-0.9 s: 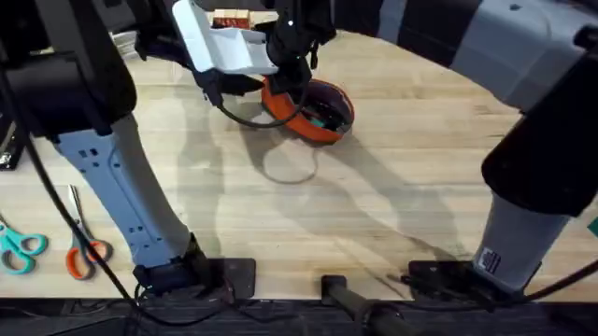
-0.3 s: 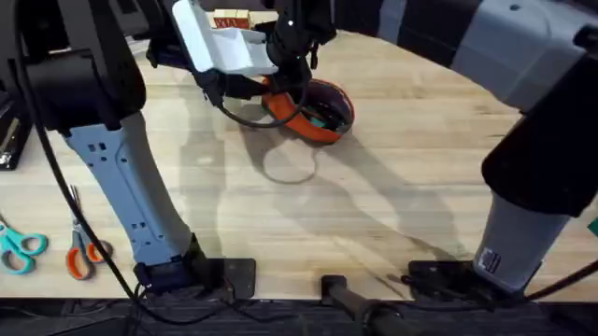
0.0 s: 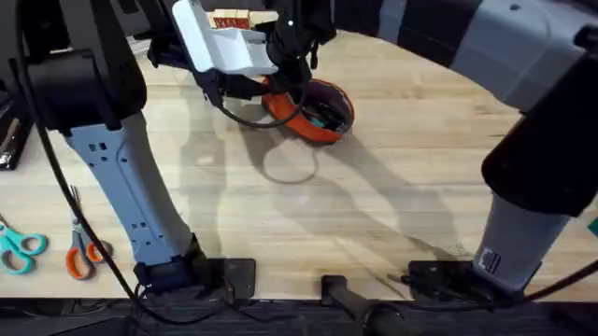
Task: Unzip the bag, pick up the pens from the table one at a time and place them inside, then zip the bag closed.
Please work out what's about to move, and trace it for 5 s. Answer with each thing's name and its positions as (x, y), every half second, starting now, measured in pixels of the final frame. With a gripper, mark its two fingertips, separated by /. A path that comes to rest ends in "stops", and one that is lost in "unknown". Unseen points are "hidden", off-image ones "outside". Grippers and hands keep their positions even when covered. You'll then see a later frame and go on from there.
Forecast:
robot's left gripper: (267, 62)/(272, 84) (269, 62)/(274, 83) (273, 65)/(276, 84) (277, 73)/(277, 78) stops
robot's right gripper: (268, 83)/(268, 83) (267, 82)/(267, 82) (267, 82)/(267, 82) (268, 81)/(268, 81) (269, 80)/(269, 80) (274, 80)/(274, 80) (279, 80)/(279, 80) (296, 84)/(296, 84) (304, 86)/(304, 86) (319, 97)/(319, 97) (340, 102)/(340, 102)

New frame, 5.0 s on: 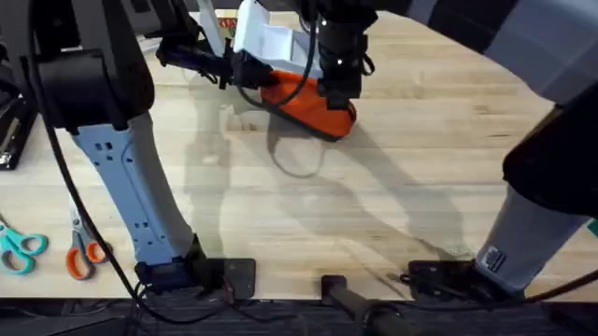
orange zippered pouch: (308, 105) (310, 105) (318, 112) (317, 113) (315, 116) (313, 117) (312, 114) (308, 109) stops
robot's left gripper: (278, 77)/(278, 77) (279, 78)/(279, 78) (287, 80)/(287, 80) (286, 81)/(286, 81) (286, 81)/(286, 81) (286, 82)/(286, 82) (283, 80)/(283, 80) (277, 78)/(277, 78) (273, 71)/(276, 91) (269, 72)/(272, 91) (246, 44)/(250, 60)
robot's right gripper: (340, 102)/(340, 102) (351, 108)/(351, 108) (361, 120)/(361, 120) (359, 120)/(359, 120) (360, 139)/(361, 139) (360, 145)/(360, 145) (362, 167)/(383, 156) (363, 165)/(399, 146) (371, 163)/(409, 142) (376, 151)/(415, 129) (375, 143)/(415, 120)

